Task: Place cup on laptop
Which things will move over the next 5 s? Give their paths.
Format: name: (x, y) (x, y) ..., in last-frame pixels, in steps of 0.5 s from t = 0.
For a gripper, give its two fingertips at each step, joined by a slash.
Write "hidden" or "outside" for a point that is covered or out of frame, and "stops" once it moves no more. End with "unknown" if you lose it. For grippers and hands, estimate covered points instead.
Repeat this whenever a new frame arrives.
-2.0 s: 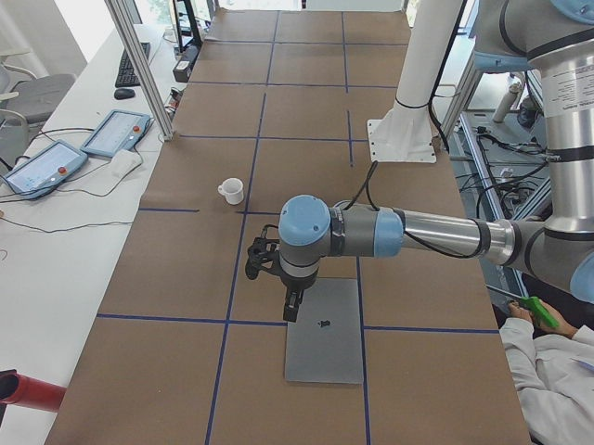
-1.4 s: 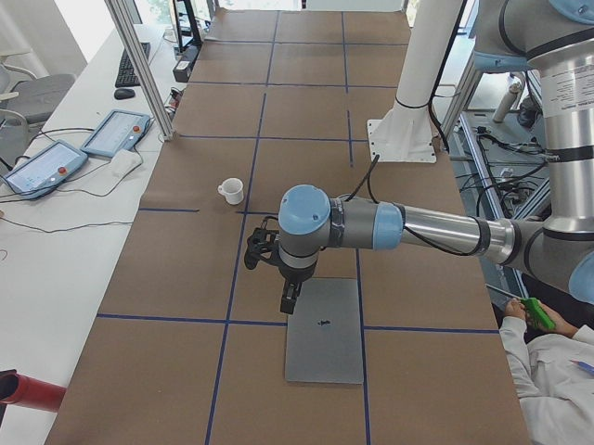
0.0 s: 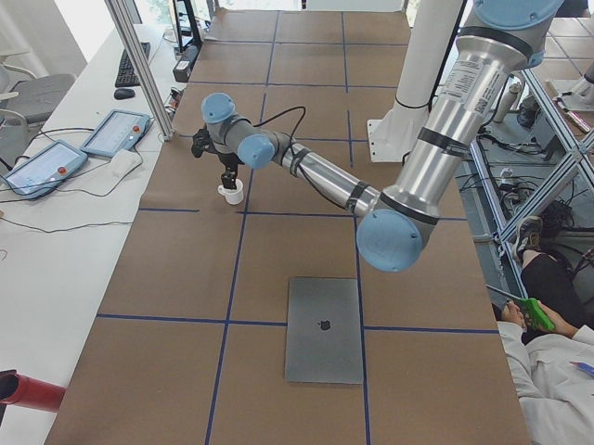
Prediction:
white cup: (232, 191) (232, 191) (232, 191) (233, 192) (233, 192) (251, 216) (273, 246) (294, 277) (312, 306) (319, 318) (319, 319)
robot gripper: (228, 189)/(230, 184) (213, 184)/(216, 180) (214, 188)/(216, 184) (216, 192)/(218, 189) (219, 197)/(220, 194) (235, 223)/(237, 220) (255, 256)/(257, 252) (275, 288)/(277, 284) (293, 320)/(295, 315) (301, 332)/(302, 327) (301, 332)/(302, 328)

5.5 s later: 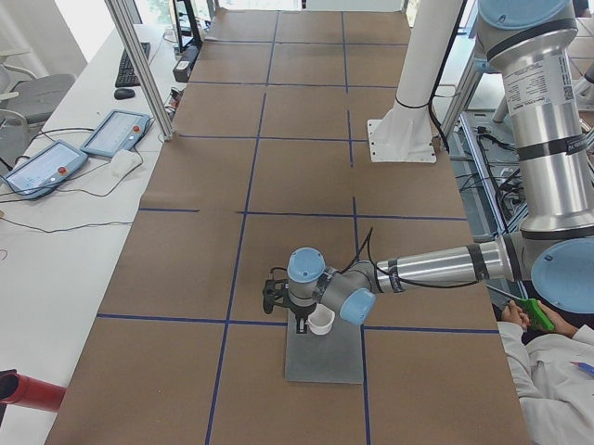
robot gripper: (301, 333)/(302, 328) (301, 334)/(302, 327) (292, 331)/(294, 324) (281, 330)/(284, 323) (270, 331)/(273, 323) (259, 332)/(262, 324) (262, 326)/(264, 318) (269, 330)/(271, 322) (271, 334)/(272, 326) stops

